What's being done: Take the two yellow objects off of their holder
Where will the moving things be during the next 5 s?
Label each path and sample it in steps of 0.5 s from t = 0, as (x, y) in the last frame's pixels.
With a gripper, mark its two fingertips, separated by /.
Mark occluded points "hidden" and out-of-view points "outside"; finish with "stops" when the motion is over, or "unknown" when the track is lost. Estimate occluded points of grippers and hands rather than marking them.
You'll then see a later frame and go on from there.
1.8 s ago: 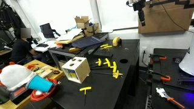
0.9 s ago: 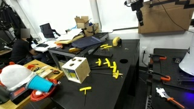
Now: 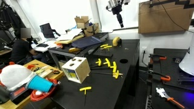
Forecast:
yellow T-handle hex key: (104, 47) (104, 47) (104, 47) (104, 47) (104, 47) (104, 47) (104, 47) (104, 46) (103, 43) (101, 38) (102, 39)
gripper: (122, 25)/(122, 27) (112, 28)/(113, 29) (107, 32)/(108, 33) (106, 37)/(107, 38) (105, 41)/(106, 43) (104, 43)/(105, 45) (104, 45)/(105, 46) (104, 46)/(104, 47) (102, 43)/(102, 43) (101, 37)/(101, 37) (101, 38)/(101, 38)

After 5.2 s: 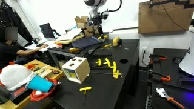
yellow T-handle hex key: (103, 39) (108, 43) (107, 54) (101, 62) (95, 64) (97, 63) (100, 68) (102, 74) stops
gripper: (103, 39)/(103, 39) (108, 44)/(108, 44) (107, 55)/(107, 54) (102, 63)/(102, 63) (95, 64)/(94, 64) (97, 63)/(96, 62) (100, 65)/(99, 64) (100, 64)/(97, 63) (98, 57)/(96, 58) (98, 48)/(97, 50) (101, 41)/(101, 44)

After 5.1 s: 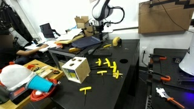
yellow T-handle hex key: (108, 47) (108, 47) (108, 47) (108, 47) (108, 47) (108, 47) (108, 47) (107, 46) (106, 44) (106, 42) (106, 42)
gripper: (102, 40)/(102, 43) (105, 39)/(106, 43) (107, 41)/(108, 44) (108, 43)/(109, 46) (109, 44)/(110, 48) (108, 44)/(109, 47) (108, 47)/(109, 49) (108, 48)/(108, 48) (107, 46)/(107, 46) (106, 43)/(106, 43) (106, 44)/(107, 44)

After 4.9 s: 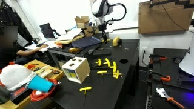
yellow T-handle hex key: (106, 42) (108, 43) (108, 50) (107, 59) (106, 68) (105, 74) (105, 79) stops
gripper: (106, 44)/(106, 44) (108, 45)/(109, 45) (109, 53)/(109, 53) (108, 62)/(108, 61) (107, 72)/(106, 72) (105, 74)/(103, 74) (103, 57)/(103, 59) (100, 42)/(101, 46) (101, 33)/(101, 37) (105, 28)/(103, 30) (106, 26)/(103, 28)

